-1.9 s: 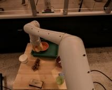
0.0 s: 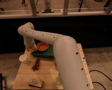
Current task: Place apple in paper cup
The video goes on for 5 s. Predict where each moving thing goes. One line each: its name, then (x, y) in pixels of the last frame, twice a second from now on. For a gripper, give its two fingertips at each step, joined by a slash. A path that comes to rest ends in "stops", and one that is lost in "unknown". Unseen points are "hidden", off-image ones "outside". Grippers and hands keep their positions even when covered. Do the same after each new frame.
apple: (31, 49) (29, 50) (26, 51) (24, 52) (23, 53) (22, 54) (21, 55) (22, 55) (22, 56) (23, 58) (23, 58)
robot's right gripper: (31, 53)/(30, 53) (28, 54)/(27, 54) (26, 55)/(25, 55) (24, 56)/(23, 56) (22, 57)/(21, 58) (21, 58)/(20, 59) (24, 57)/(16, 60) (26, 56)/(14, 61) stops

